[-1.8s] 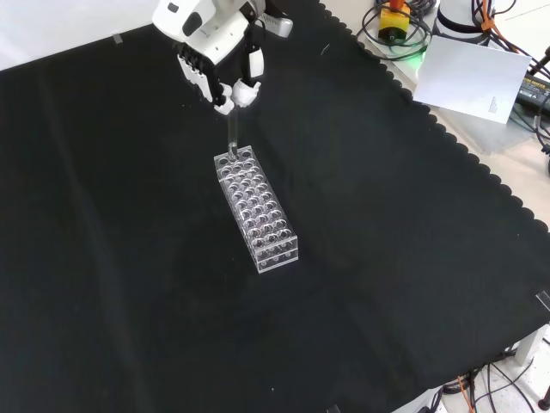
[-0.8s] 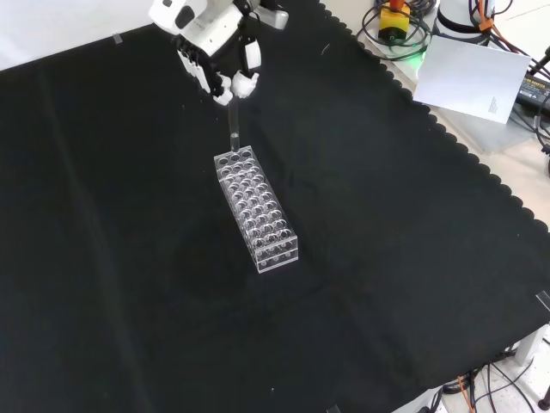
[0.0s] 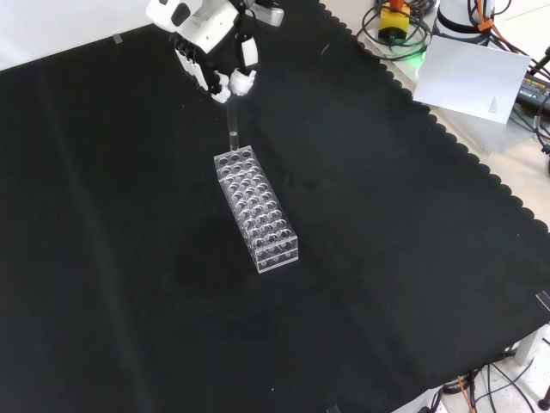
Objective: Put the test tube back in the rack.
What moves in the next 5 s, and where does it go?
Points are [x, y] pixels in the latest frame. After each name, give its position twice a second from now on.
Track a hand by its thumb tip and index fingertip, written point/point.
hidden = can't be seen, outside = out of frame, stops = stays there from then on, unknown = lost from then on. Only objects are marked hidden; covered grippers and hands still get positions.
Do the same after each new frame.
clear test tube: [232, 121] [238, 128] [238, 128] [240, 130] [242, 133] [244, 144] [244, 154] [241, 152] [235, 149] stops
white and black robot hand: [237, 89]/[224, 98] [242, 95]/[229, 105] [242, 95]/[229, 104] [244, 97]/[231, 107] [245, 100]/[232, 110] [247, 111]/[234, 121] [247, 122]/[235, 133] [244, 120]/[231, 131] [240, 116]/[227, 127] stops

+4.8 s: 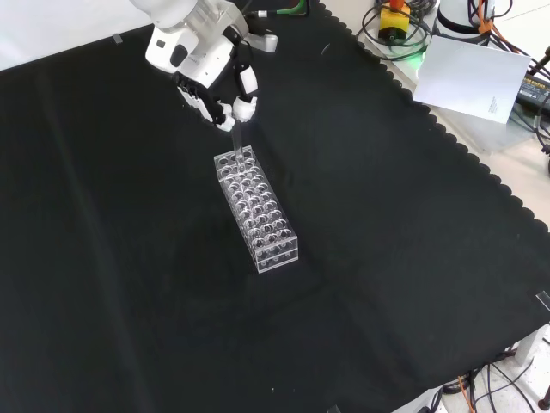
clear test tube: [237, 148] [239, 148] [242, 150] [243, 151] [243, 153] [241, 155] [240, 156] [240, 157] [241, 159] [243, 163] [243, 165]
white and black robot hand: [242, 115]/[229, 127] [243, 116]/[230, 127] [244, 117]/[232, 128] [246, 119]/[234, 130] [247, 121]/[235, 132] [245, 123]/[232, 134] [243, 124]/[230, 135] [244, 125]/[231, 137] [245, 128]/[233, 139] [248, 134]/[236, 145] [249, 136]/[237, 147]

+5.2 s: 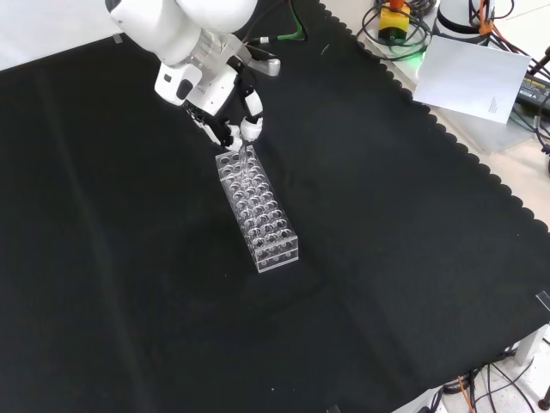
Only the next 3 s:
clear test tube: [243, 165] [243, 166] [246, 172] [251, 178] stops
white and black robot hand: [248, 136]/[236, 147] [248, 136]/[237, 148] [252, 145]/[241, 156] [257, 155]/[247, 167] [261, 154]/[229, 174] [261, 143]/[215, 165] [258, 113]/[209, 128]

